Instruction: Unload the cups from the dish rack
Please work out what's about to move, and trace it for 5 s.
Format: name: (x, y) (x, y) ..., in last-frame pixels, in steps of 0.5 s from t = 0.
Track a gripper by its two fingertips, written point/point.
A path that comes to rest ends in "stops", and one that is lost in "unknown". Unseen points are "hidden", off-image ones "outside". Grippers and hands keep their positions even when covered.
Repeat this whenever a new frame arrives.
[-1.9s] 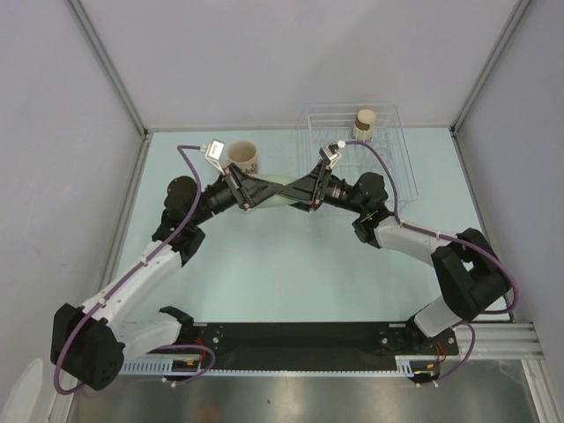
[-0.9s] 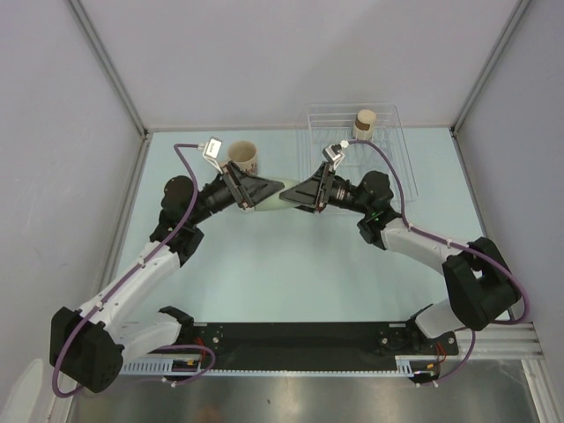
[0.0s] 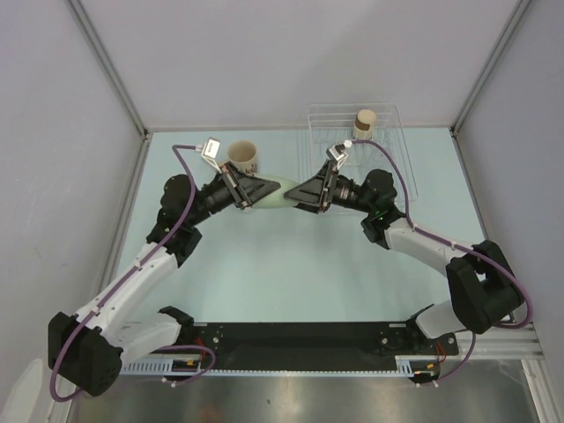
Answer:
green cup: (277, 191) (244, 164) (208, 181) (200, 179) (203, 175) (205, 175) (203, 174) (202, 172) (202, 171) (202, 171) hidden
robot's left gripper: (278, 183)/(278, 183) (242, 139)/(244, 139) (210, 174)/(213, 173) (207, 170)/(209, 170) (210, 168)/(212, 168) (212, 169)/(214, 169) (209, 167)/(212, 167) (198, 164)/(215, 158) (180, 119)/(206, 107) (228, 172)/(257, 168) (219, 180)/(250, 176)
robot's right gripper: (285, 193)/(286, 200) (316, 153)/(333, 161) (328, 172)/(354, 179) (327, 174)/(353, 181) (329, 174)/(356, 181) (328, 176)/(354, 184) (327, 177)/(354, 185) (326, 178)/(352, 185) (335, 170)/(362, 178) (355, 146)/(383, 154) (370, 153)/(398, 161)

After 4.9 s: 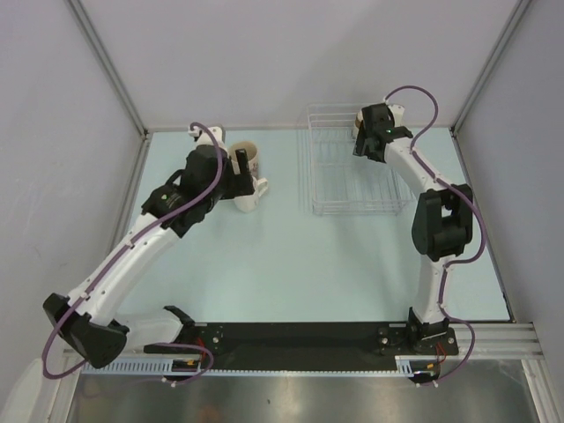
clear glass cup: (376, 167) (376, 167) (376, 167) (374, 157) (362, 148) (338, 163) (318, 175) (298, 186) (291, 187) stops
robot's left gripper: (220, 181)/(251, 178) (225, 188)/(255, 186) (227, 189)/(257, 187) (227, 188)/(257, 186) (238, 185)/(267, 182) (268, 187)/(286, 181) (284, 181)/(293, 176) (287, 179)/(295, 175) (293, 178)/(293, 178) stops
robot's right gripper: (367, 154)/(394, 161) (370, 158)/(397, 166) (372, 157)/(391, 162) (372, 156)/(391, 162) (362, 138)/(381, 148) (343, 153)/(346, 164) (323, 164)/(322, 172) (301, 179)/(302, 186) (294, 183)/(294, 189) stops

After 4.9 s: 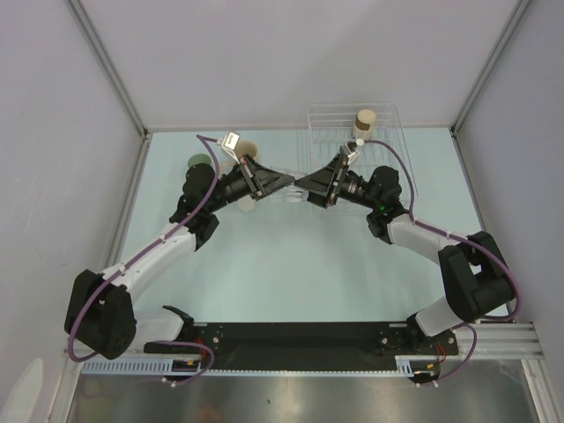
clear glass cup: (289, 185) (284, 180) (264, 160) (221, 200) (206, 211) (204, 203) stops
robot's left gripper: (293, 178)/(293, 177) (289, 176)/(290, 176) (270, 154)/(271, 153) (223, 200)/(225, 199) (211, 201)/(213, 201) (213, 194)/(215, 193) (214, 195)/(216, 195) (210, 196)/(220, 193) (205, 180)/(223, 176) (202, 164)/(232, 156) (215, 188)/(244, 182)
robot's right gripper: (294, 183)/(296, 193) (303, 184)/(308, 193) (311, 166)/(328, 172) (326, 170)/(350, 176) (326, 178)/(351, 184) (327, 179)/(353, 184) (328, 182)/(354, 187) (327, 183)/(353, 188) (328, 180)/(354, 185) (353, 138)/(381, 147) (346, 128)/(372, 134)

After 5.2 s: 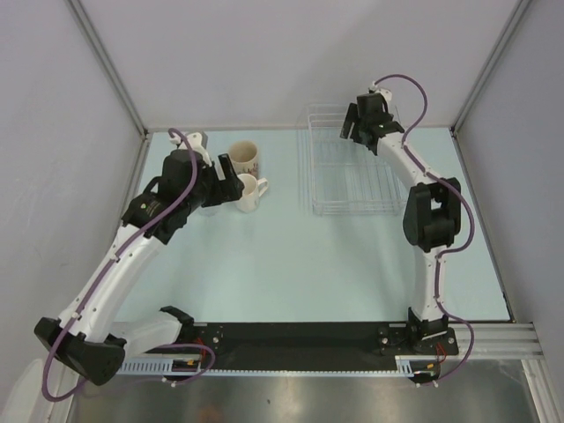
robot's left gripper: (214, 190)/(242, 185) (218, 199)/(246, 195) (223, 209)/(250, 206) (223, 211)/(250, 209) (222, 211)/(250, 209) (223, 212)/(251, 210) (224, 212)/(251, 210) (226, 211)/(254, 209) (227, 211)/(255, 209) (227, 213)/(255, 212) (227, 220)/(254, 218)
robot's right gripper: (348, 133)/(371, 139) (353, 157)/(372, 160) (366, 205)/(386, 209) (362, 202)/(382, 206) (357, 184)/(373, 188) (355, 161)/(369, 164) (364, 188)/(364, 188) (365, 188)/(365, 188) (353, 126)/(370, 132) (351, 128)/(374, 135) (353, 120)/(376, 126)

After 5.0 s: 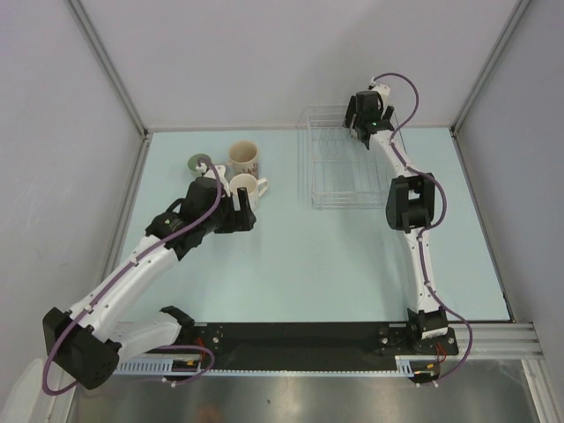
cream cup with brown patch: (361, 123) (361, 123) (362, 123) (368, 124) hidden hidden (375, 124) stops
robot's left gripper: (227, 220)/(254, 218) (229, 222)/(256, 221) (235, 223)/(262, 223) (238, 224)/(264, 224) (238, 227)/(265, 227) (239, 226)/(266, 226) (240, 226)/(267, 227) (241, 228)/(267, 229) stops
robot's right gripper: (353, 121)/(377, 127) (356, 115)/(380, 122) (355, 118)/(377, 124) (366, 117)/(366, 117) (352, 123)/(372, 128) (355, 119)/(376, 126) (362, 106)/(385, 113) (367, 112)/(391, 120) (370, 119)/(393, 126) stops

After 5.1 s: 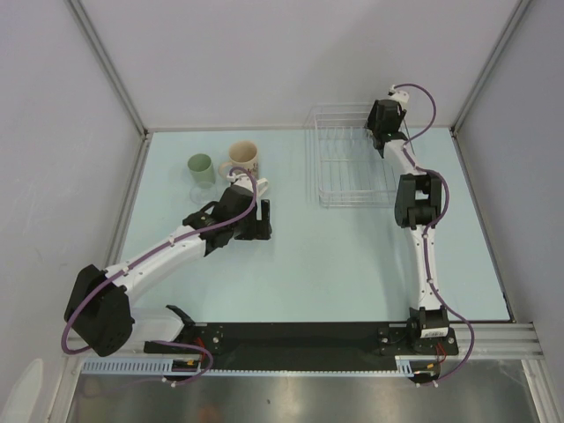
cream cup with brown patch: (377, 125) (379, 124) (374, 113) (372, 103) (362, 117) (344, 153) (330, 174) (319, 186) (312, 188) (307, 185) (285, 168)
robot's left gripper: (244, 229)/(270, 230) (244, 229)/(270, 230) (243, 228)/(269, 230) (242, 224)/(268, 225) (248, 208)/(274, 205) (271, 194)/(289, 189) (286, 191)/(298, 184) (297, 187)/(309, 179) (304, 182)/(307, 180) (306, 181)/(306, 181) (276, 163)/(276, 163)
robot's right gripper: (374, 121)/(389, 126) (375, 121)/(389, 126) (370, 109)/(386, 113) (373, 99)/(390, 105) (362, 115)/(376, 123) (347, 162)/(352, 170) (338, 173)/(339, 180) (325, 187)/(326, 193) (316, 190)/(318, 196) (314, 199)/(314, 199) (318, 176)/(335, 183)

